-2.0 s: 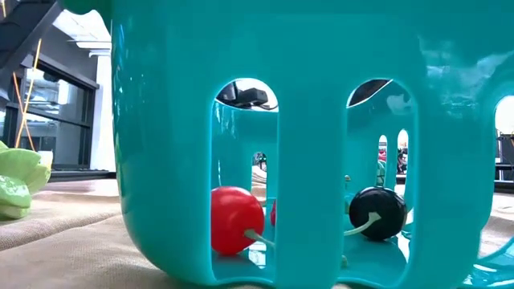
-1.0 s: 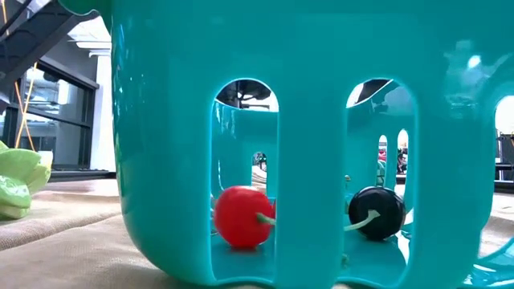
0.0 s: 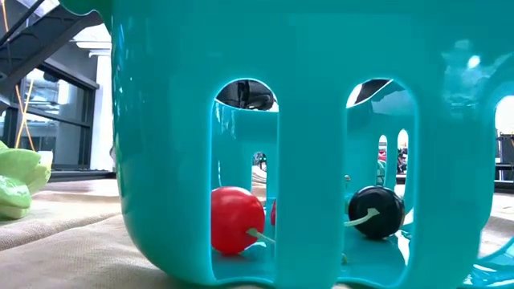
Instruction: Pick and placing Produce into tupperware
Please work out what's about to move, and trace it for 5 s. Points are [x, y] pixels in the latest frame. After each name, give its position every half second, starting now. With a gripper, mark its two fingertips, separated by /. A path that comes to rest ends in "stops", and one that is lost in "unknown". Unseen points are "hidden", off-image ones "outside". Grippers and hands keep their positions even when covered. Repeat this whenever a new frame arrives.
red toy cherry: [232, 221] [234, 220] [241, 218] [240, 219] [238, 219] [241, 218] [243, 218] [242, 218] [240, 219] stops

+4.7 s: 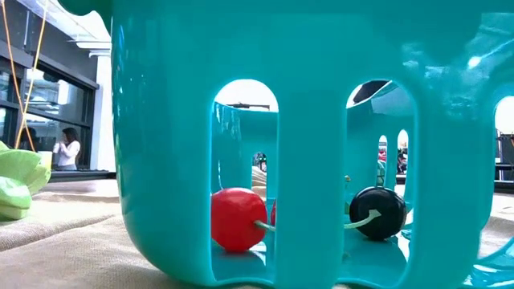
black toy cherry: [377, 214] [377, 214] [377, 214] [377, 214] [377, 214] [377, 214] [377, 213] [382, 214] [385, 214] stops

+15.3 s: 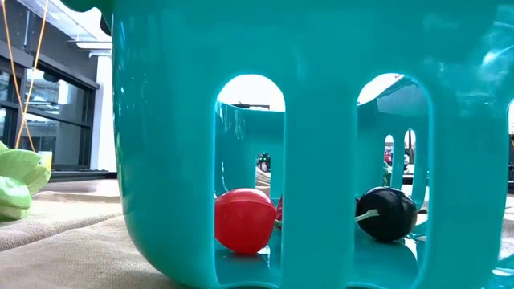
yellow toy corn: hidden hidden hidden hidden hidden [275, 149] [275, 169] [275, 189] [275, 206] stops

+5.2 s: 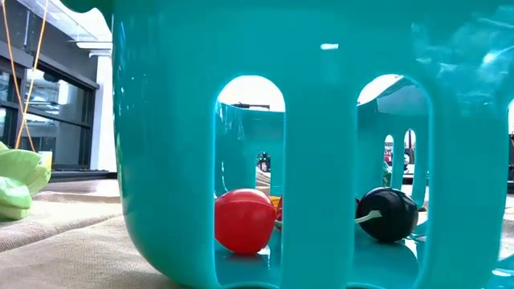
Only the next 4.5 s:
black robot gripper: outside outside outside [99, 35]/[24, 24] [91, 44]/[2, 31] [89, 74]/[1, 63] [77, 104]/[0, 96] [63, 120]/[0, 114] [66, 137]/[0, 131] [77, 140]/[0, 135]

